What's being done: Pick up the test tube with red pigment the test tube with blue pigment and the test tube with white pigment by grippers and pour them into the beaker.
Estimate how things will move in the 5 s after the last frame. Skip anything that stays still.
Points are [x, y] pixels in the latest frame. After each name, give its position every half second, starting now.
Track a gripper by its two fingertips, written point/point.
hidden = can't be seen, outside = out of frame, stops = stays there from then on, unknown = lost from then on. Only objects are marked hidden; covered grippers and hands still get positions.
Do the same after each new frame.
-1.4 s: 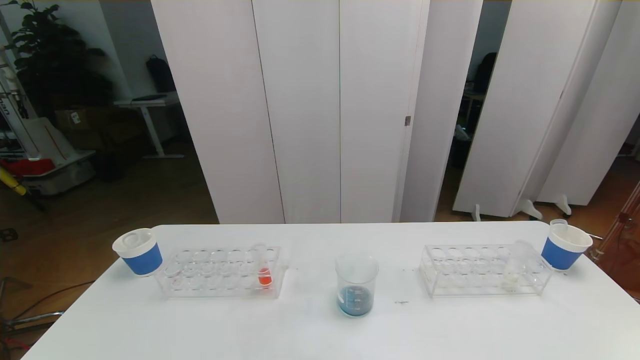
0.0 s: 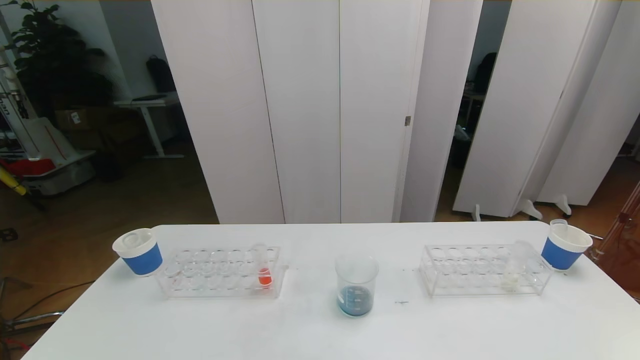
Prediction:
robot's left gripper: outside outside outside outside outside outside [76, 202]/[141, 196] [152, 247]/[206, 251] [184, 259]/[235, 268] [208, 257]/[255, 260] [220, 262]/[266, 263]

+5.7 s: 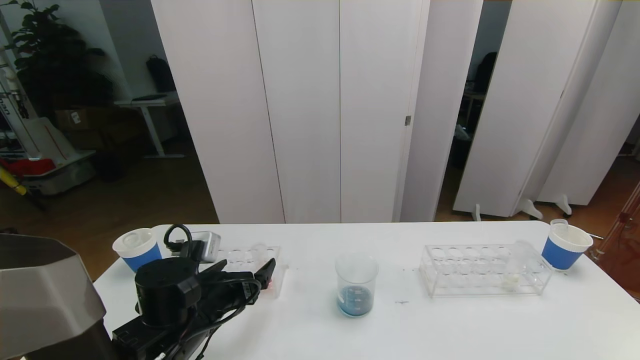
test tube with red pigment: [262, 266] [262, 266] [262, 266] [262, 266] [262, 265] [261, 264] [260, 262] [257, 255] [251, 244] [245, 231] [240, 217]
robot's left gripper: [226, 263]/[272, 261] [231, 256]/[276, 252] [232, 256]/[276, 250] [231, 256]/[275, 249] [253, 255]/[265, 254] [253, 258]/[267, 257] [253, 254]/[266, 253] [251, 247]/[264, 246] [244, 234]/[259, 234] [234, 220]/[250, 220] [237, 208]/[253, 210]

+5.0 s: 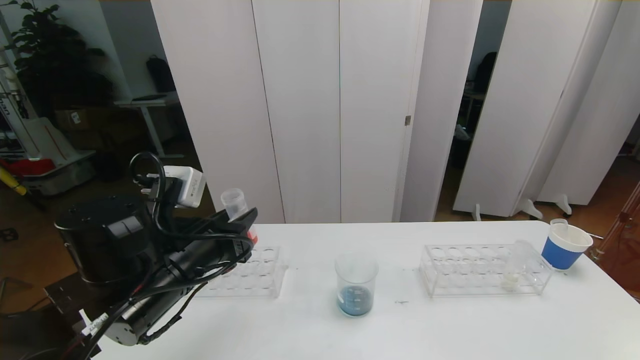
test tube with red pigment: [240, 217] [244, 204] [262, 197] [298, 193] [319, 198] [321, 202] [325, 207] [329, 213] [333, 217] [337, 219] [340, 220]
robot's left gripper: [237, 208]/[253, 210] [243, 193]/[259, 196] [264, 186]/[280, 193] [301, 180]/[316, 189] [321, 187]/[334, 197] [326, 190]/[338, 201] [333, 196]/[343, 209] [338, 204]/[346, 218] [342, 205]/[349, 219] [344, 209]/[349, 224] [346, 208]/[351, 222]

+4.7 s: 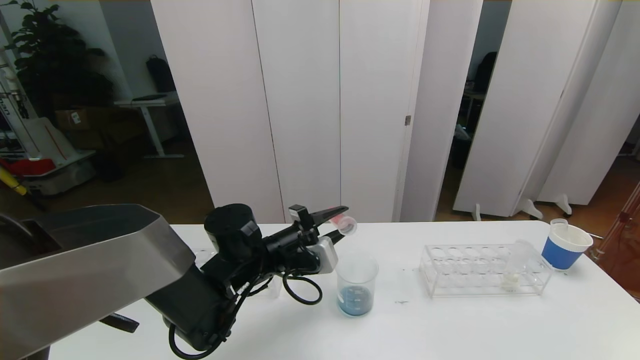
test tube with red pigment: [338, 220] [341, 220] [342, 219] [339, 214] [341, 215] [342, 214] [343, 213] [343, 210] [344, 206] [345, 203] [344, 200]
robot's left gripper: [346, 209]/[351, 223] [347, 208]/[351, 222] [348, 208]/[352, 222] [346, 204]/[349, 217] [347, 205]/[350, 218] [348, 205]/[351, 218] [349, 203]/[352, 216] [349, 199]/[353, 212] [350, 196]/[353, 209] [351, 192]/[354, 205] [350, 189]/[354, 202]

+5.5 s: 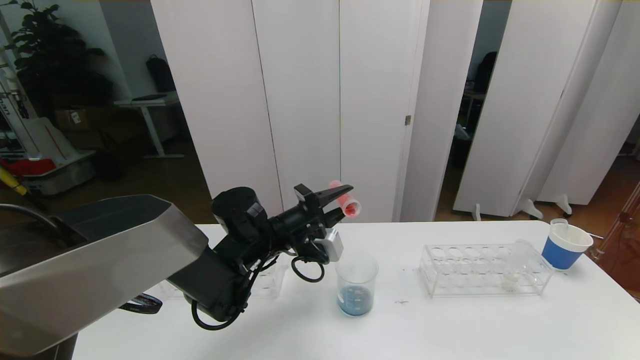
test tube with red pigment: [344, 199] [347, 197] [347, 197] [346, 195] [345, 192] [344, 189] [343, 186] [343, 185] stops
robot's left gripper: [351, 187]/[355, 201] [354, 186]/[358, 199] [353, 186]/[357, 199] [351, 182]/[355, 196] [350, 179]/[354, 192] [349, 177]/[353, 190] [349, 175]/[354, 188] [349, 173]/[354, 186] stops

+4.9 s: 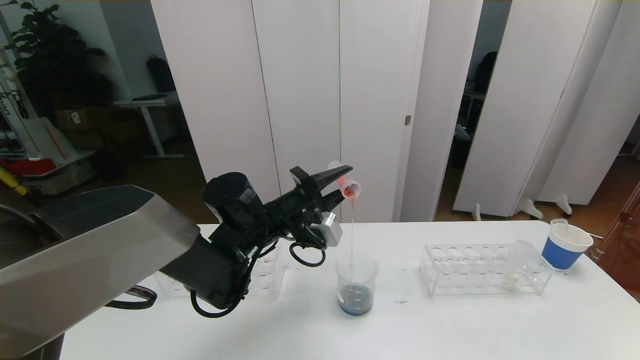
test tube with red pigment: [344, 180] [344, 180] [344, 180] [343, 179] [338, 176] [323, 172] [304, 173] [286, 178] [273, 190] [262, 197] [254, 202]
robot's left gripper: [350, 168]/[355, 182] [350, 168]/[355, 182] [350, 168]/[355, 182] [350, 168]/[354, 182] [345, 164]/[350, 178] [329, 158]/[336, 172] [308, 156]/[318, 168] [283, 164]/[296, 171] [265, 181]/[280, 184] [255, 186]/[270, 187] [245, 191]/[261, 191]

